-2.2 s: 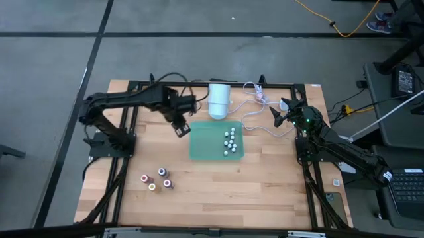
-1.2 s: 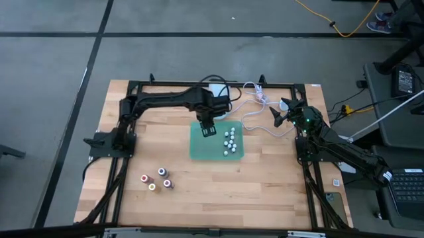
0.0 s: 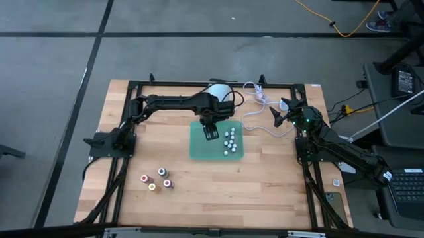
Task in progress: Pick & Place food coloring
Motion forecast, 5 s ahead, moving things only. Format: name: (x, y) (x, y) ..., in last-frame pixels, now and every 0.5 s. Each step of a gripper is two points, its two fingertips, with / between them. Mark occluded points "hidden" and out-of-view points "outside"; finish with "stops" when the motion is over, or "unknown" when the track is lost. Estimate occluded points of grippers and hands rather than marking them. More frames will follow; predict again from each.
robot's left gripper: (208, 122)/(210, 129) (205, 113)/(209, 122) (186, 118)/(193, 129) (168, 139)/(177, 150) (143, 156)/(154, 164) (148, 166)/(158, 173) (154, 165)/(163, 174) (160, 166)/(168, 175) (161, 167)/(168, 174) (164, 166)/(167, 169) (172, 149)/(175, 153)

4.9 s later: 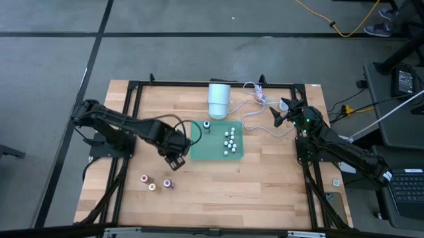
dark green food coloring bottle: hidden (184, 142) (197, 137) (204, 137) (207, 139) (207, 140) (206, 139) (206, 139) (206, 139) hidden (206, 139)
robot's left gripper: (170, 153)/(173, 157) (177, 137)/(181, 140) (195, 131)/(199, 134) (203, 130)/(207, 133) (206, 133)/(210, 136) (206, 135)/(210, 139) (204, 135)/(208, 139) (202, 133)/(210, 140) (198, 127)/(207, 135) (185, 142)/(192, 153) (176, 163)/(181, 175)

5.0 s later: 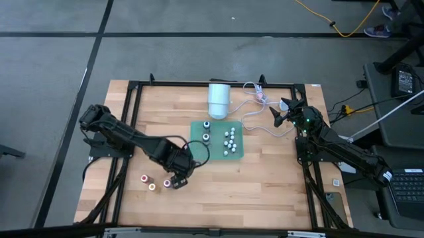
robot's left gripper: (176, 163)/(181, 175) (169, 175)/(174, 187) (166, 179)/(171, 189) (167, 182)/(169, 186) (167, 179)/(169, 184) (171, 163)/(174, 168) (193, 148)/(195, 153) (205, 144)/(207, 149) (207, 145)/(209, 150) stops

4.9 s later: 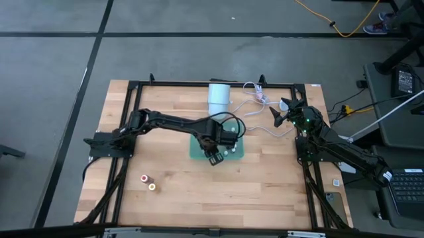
robot's left gripper: (207, 146)/(209, 152) (205, 146)/(208, 152) (201, 141)/(207, 151) (193, 146)/(198, 157) (165, 156)/(173, 165) (147, 167)/(157, 174) (144, 175)/(153, 181) (142, 175)/(151, 181) (144, 176)/(149, 179) (148, 168)/(153, 172) (166, 143)/(170, 147)

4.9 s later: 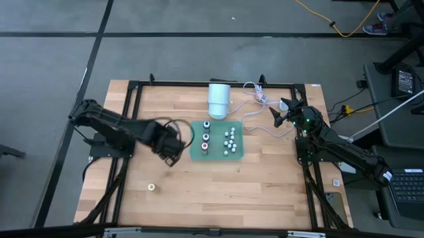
robot's left gripper: (162, 148)/(166, 152) (183, 129)/(187, 133) (192, 124)/(195, 128) (196, 126)/(199, 130) (196, 128)/(198, 132) (196, 129)/(199, 134) (194, 125)/(200, 133) (182, 126)/(189, 136) (172, 156)/(177, 167) (153, 170)/(160, 179) (151, 182)/(160, 190)

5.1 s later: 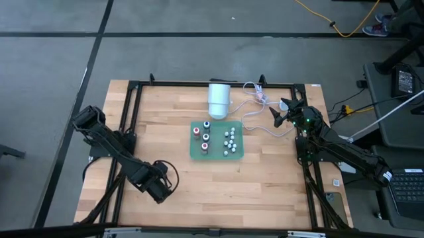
robot's left gripper: (151, 182)/(159, 189) (151, 184)/(157, 190) (150, 181)/(153, 185) (158, 155)/(161, 160) (179, 138)/(182, 143) (193, 134)/(196, 138) (195, 139)/(196, 143) (194, 140)/(196, 145) (194, 140)/(197, 147) (189, 132)/(195, 143) (189, 125)/(194, 138)

